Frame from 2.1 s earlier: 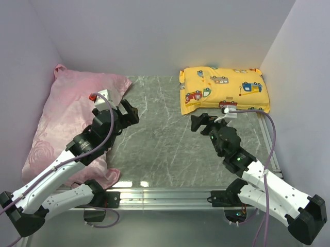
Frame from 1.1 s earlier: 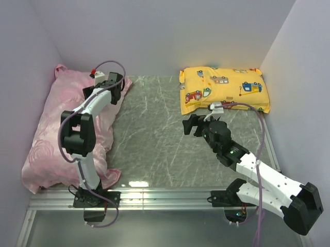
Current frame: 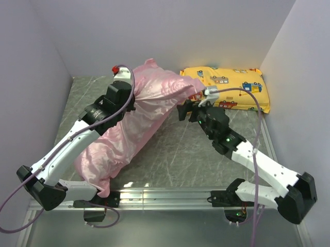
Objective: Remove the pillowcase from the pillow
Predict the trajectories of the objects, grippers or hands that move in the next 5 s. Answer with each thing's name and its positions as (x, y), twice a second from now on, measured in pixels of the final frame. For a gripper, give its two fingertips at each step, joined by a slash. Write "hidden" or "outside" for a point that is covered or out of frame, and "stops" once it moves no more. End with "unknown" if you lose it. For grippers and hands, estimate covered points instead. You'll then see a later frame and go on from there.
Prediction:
pink satin pillowcase: (131, 122) (133, 125) (135, 120) (139, 100) (153, 101) (162, 108) (153, 106) (154, 106) (156, 106) (165, 118) (180, 144)
robot's left gripper: (129, 98)/(129, 98) (133, 103)/(133, 103) (132, 103)/(132, 103) (149, 69)/(149, 69) (160, 88)/(160, 88) (166, 64)/(166, 64) (174, 93)/(174, 93) (171, 87)/(178, 87) (175, 90)/(182, 90) (186, 101)/(194, 103) (179, 109)/(192, 108)
robot's right gripper: (178, 105)/(195, 102) (181, 104)/(199, 101) (182, 103)/(182, 103) (165, 113)/(165, 113) (197, 102)/(197, 102) (235, 85)/(235, 85) (200, 104)/(200, 104) (192, 101)/(205, 102) (173, 115)/(185, 113) (188, 116)/(188, 116) (202, 113)/(202, 113)

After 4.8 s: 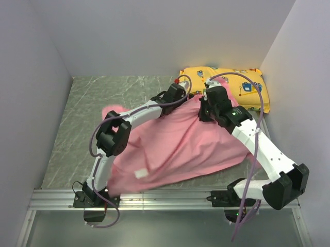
pink satin pillowcase: (180, 141) (182, 145) (185, 146) (187, 146) (186, 140) (185, 130) (190, 128) (197, 126) (203, 123) (203, 124) (201, 125)
white pillow: hidden hidden hidden hidden (185, 140) (184, 130) (189, 128) (196, 126) (202, 123) (202, 124) (199, 125)
robot's left gripper: (186, 113)/(197, 114) (168, 86)/(183, 84) (143, 126)/(157, 124) (138, 142)/(149, 140) (145, 133)/(160, 132) (149, 123)/(165, 123) (143, 119)/(144, 118) (118, 121)/(120, 120) (145, 112)/(159, 110) (158, 109)/(168, 108) (132, 117)/(132, 117)
robot's right gripper: (199, 114)/(199, 114) (198, 107)/(207, 108) (173, 120)/(186, 114) (164, 137)/(164, 136) (168, 109)/(168, 109) (177, 90)/(177, 90) (180, 99)/(180, 99) (202, 95)/(202, 95) (198, 98)/(198, 98) (193, 101)/(193, 101) (193, 101)/(193, 101)

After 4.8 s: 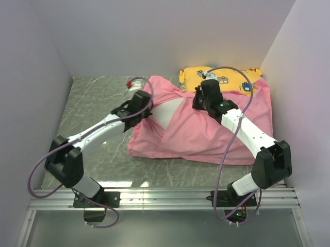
pink satin pillowcase: (203, 124) (197, 128) (200, 129) (201, 129) (208, 124) (211, 122) (213, 121) stops
white pillow: (201, 124) (196, 128) (198, 129) (199, 129) (206, 124) (210, 122) (212, 121) (212, 121) (212, 121) (212, 121) (211, 124)
robot's left gripper: (146, 110)/(146, 110) (139, 124)/(139, 124) (144, 124)/(144, 124) (143, 123)/(143, 123) (143, 121)/(143, 121) (144, 125)/(144, 125) (147, 131)/(153, 129) (141, 123)/(152, 119) (156, 129)/(158, 128) (148, 144)/(148, 144) (148, 140)/(149, 140)
robot's right gripper: (194, 102)/(194, 102) (193, 103)/(196, 104) (165, 98)/(179, 95) (149, 128)/(162, 120) (166, 113)/(166, 113) (171, 111)/(171, 111) (170, 110)/(170, 110) (174, 107)/(174, 107) (174, 108)/(174, 108) (178, 105)/(178, 105) (175, 111)/(175, 111)

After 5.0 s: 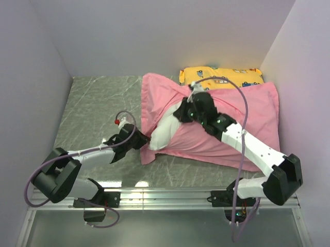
pink satin pillowcase: (214, 123) (205, 129) (205, 129) (206, 130) (206, 132) (208, 132) (206, 133) (203, 131) (192, 126) stops
white pillow: (210, 124) (203, 131) (203, 131) (203, 131) (203, 132) (204, 132) (199, 133) (196, 130) (186, 124) stops
robot's left gripper: (149, 139)/(149, 138) (138, 135)/(147, 130) (146, 118)/(159, 115) (151, 118)/(159, 117) (140, 110)/(140, 110) (150, 110)/(151, 110) (145, 102)/(156, 95) (125, 87)/(138, 78) (134, 122)/(147, 117) (148, 121)/(151, 120) (143, 118)/(143, 118)
robot's right gripper: (174, 114)/(174, 114) (165, 131)/(165, 131) (165, 129)/(165, 129) (166, 130)/(166, 130) (176, 133)/(176, 133) (180, 131)/(180, 131) (169, 128)/(169, 128) (164, 121)/(164, 121) (152, 104)/(152, 104) (151, 109)/(151, 109) (167, 104)/(177, 103)

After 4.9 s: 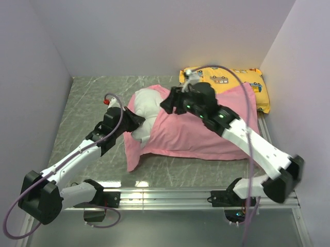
pink satin pillowcase: (192, 125) (192, 125) (189, 126) (185, 127) (184, 128) (186, 130) (184, 132) (182, 132) (183, 130) (183, 130) (181, 133)
white pillow: (188, 123) (186, 123) (173, 122) (165, 125) (164, 128) (165, 128) (163, 130) (162, 129) (162, 125) (162, 125) (153, 126)
robot's left gripper: (143, 119)/(144, 119) (141, 117)/(141, 117) (111, 107)/(111, 107) (112, 126)/(112, 126) (112, 128)/(112, 128) (110, 127)/(110, 127) (110, 127)/(110, 127) (106, 123)/(106, 122) (110, 116)/(110, 116) (110, 115)/(110, 115) (92, 101)/(92, 100)
robot's right gripper: (161, 104)/(170, 103) (178, 124)/(179, 124) (202, 117)/(202, 117) (189, 112)/(200, 112) (153, 96)/(164, 93) (183, 98)/(183, 98) (192, 96)/(194, 97) (170, 110)/(182, 108) (145, 161)/(158, 154) (157, 148)/(157, 148) (190, 145)/(190, 145)

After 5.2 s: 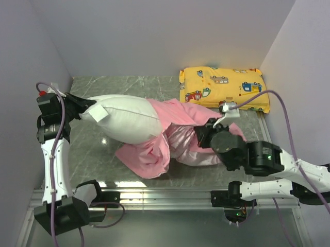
pink satin pillowcase: (180, 135) (178, 133) (174, 135) (173, 140) (171, 143) (170, 141) (163, 128) (160, 128) (158, 127) (158, 126) (175, 125)
white pillow: (146, 127) (154, 129) (152, 129) (154, 132) (155, 134) (153, 134) (139, 127) (134, 126) (133, 126) (133, 126) (136, 123)
robot's left gripper: (93, 102)/(94, 101) (89, 104)/(96, 95) (94, 103)/(104, 95) (111, 123)/(118, 114) (114, 115)/(114, 115) (112, 117)/(112, 117) (93, 112)/(93, 112) (87, 111)/(87, 111) (86, 111)/(86, 111) (86, 110)/(86, 110) (91, 103)/(93, 100)
robot's right gripper: (195, 126)/(195, 126) (165, 105)/(165, 105) (162, 109)/(162, 109) (163, 107)/(167, 107) (169, 98)/(181, 96) (159, 148)/(168, 144) (197, 130)/(197, 130) (196, 133)/(203, 133) (173, 155)/(187, 150) (194, 145)/(194, 145) (211, 131)/(211, 131)

